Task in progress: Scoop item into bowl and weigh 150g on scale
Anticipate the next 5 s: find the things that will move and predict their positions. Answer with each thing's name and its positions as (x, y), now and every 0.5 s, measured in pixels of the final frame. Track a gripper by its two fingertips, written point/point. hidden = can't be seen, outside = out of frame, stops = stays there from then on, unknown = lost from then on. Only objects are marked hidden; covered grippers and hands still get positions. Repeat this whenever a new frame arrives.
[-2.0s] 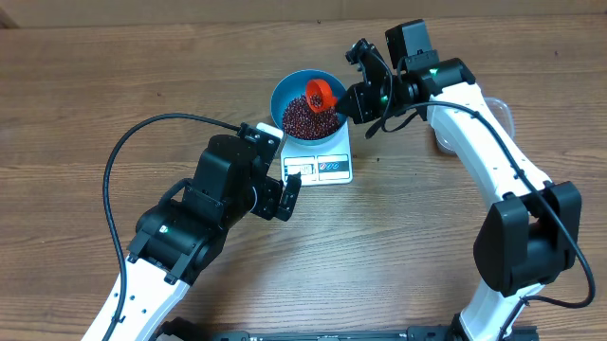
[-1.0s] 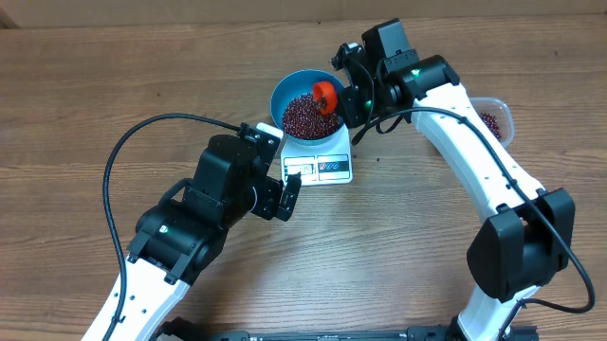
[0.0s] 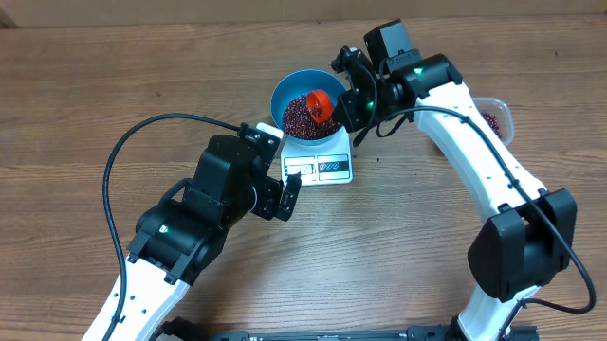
orange scoop with blue handle: (326, 107) (339, 101) (382, 94) (450, 97) (497, 107) (506, 117) hidden hidden hidden (479, 141) (478, 140)
robot's right gripper: (344, 117)/(345, 117) (353, 115)/(353, 115) (402, 98)/(402, 98) (473, 104)/(473, 104) (502, 118)/(502, 118) (520, 131)/(521, 131) (507, 127)/(507, 127) (490, 123)/(490, 123) (469, 142)/(480, 144) (453, 148)/(499, 153) (455, 155)/(504, 160)

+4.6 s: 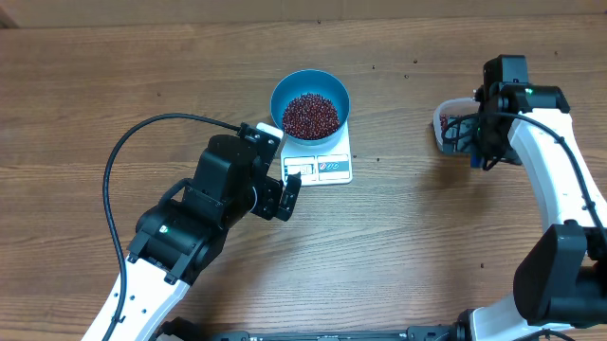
robot's right gripper: (454, 151)/(502, 156) (455, 156)/(505, 160) (456, 153)/(506, 159) (472, 139)/(530, 147) stops

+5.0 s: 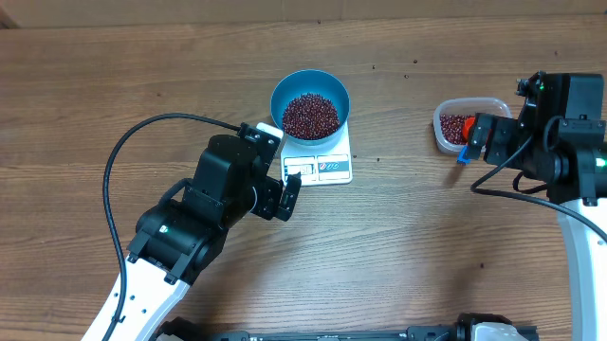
robot's left gripper: (249, 157)/(298, 178) (249, 157)/(298, 178) (249, 157)/(298, 178) (249, 157)/(298, 178) (249, 157)/(298, 178) (249, 158)/(297, 179) (235, 171)/(285, 192) (205, 175)/(257, 188) (186, 182)/(238, 195) (189, 188)/(238, 199) (185, 197)/(234, 204)

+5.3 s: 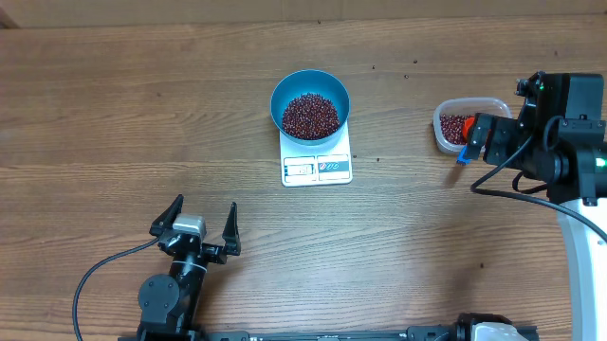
robot's right gripper: (471, 139)/(529, 147) (471, 139)/(529, 147) (471, 139)/(529, 147) (471, 139)/(529, 147) (471, 139)/(529, 147) (471, 139)/(529, 147) (470, 139)/(527, 147) (461, 130)/(516, 137) (448, 142)/(500, 142) (426, 170)/(475, 159) (419, 191)/(465, 179)

